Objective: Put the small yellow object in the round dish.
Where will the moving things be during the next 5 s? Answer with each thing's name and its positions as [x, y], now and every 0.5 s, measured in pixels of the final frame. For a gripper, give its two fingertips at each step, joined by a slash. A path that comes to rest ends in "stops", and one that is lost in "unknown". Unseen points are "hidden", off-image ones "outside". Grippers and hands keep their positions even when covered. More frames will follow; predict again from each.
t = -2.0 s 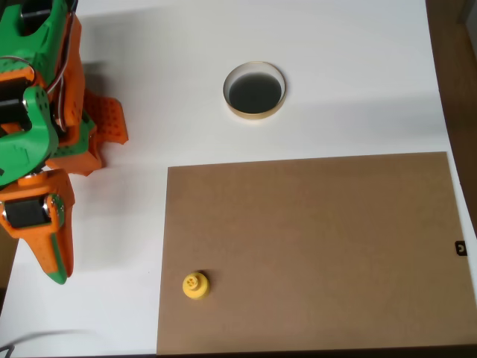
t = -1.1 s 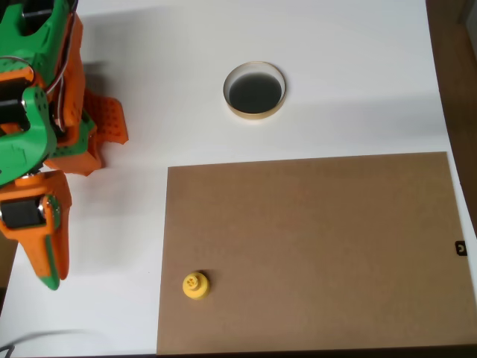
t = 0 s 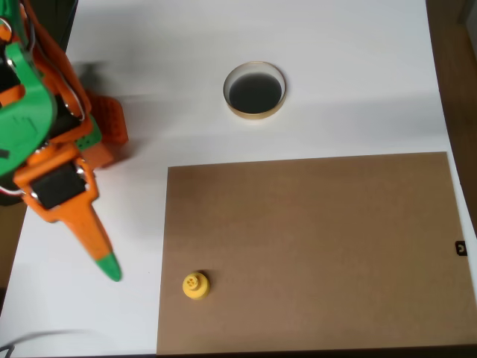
small yellow object: [196, 286] [196, 286] [196, 286] hidden hidden [215, 246] [239, 145] [248, 71] [240, 59] [253, 85] [264, 89]
orange and green gripper: [118, 280]/[110, 257] [176, 296]/[156, 269] [204, 313]/[177, 283] [214, 312]/[185, 283] [211, 299]/[187, 279] [225, 257]/[201, 248] [255, 148]/[228, 150] [267, 72]/[238, 81] [256, 58]/[228, 68] [264, 74]/[236, 87] [271, 84]/[234, 101]

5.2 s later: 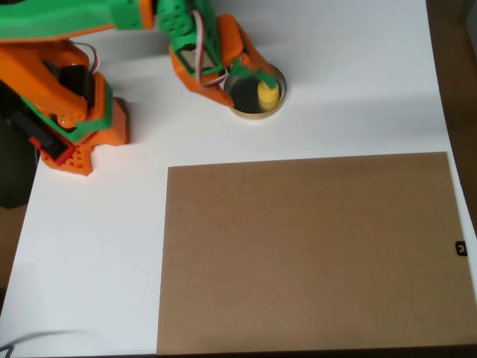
orange and green gripper: [274, 87]/[233, 106] [238, 230]/[193, 227] [164, 266]/[144, 251] [89, 301]/[95, 274] [92, 289]/[100, 269] [98, 280]/[104, 268] stops

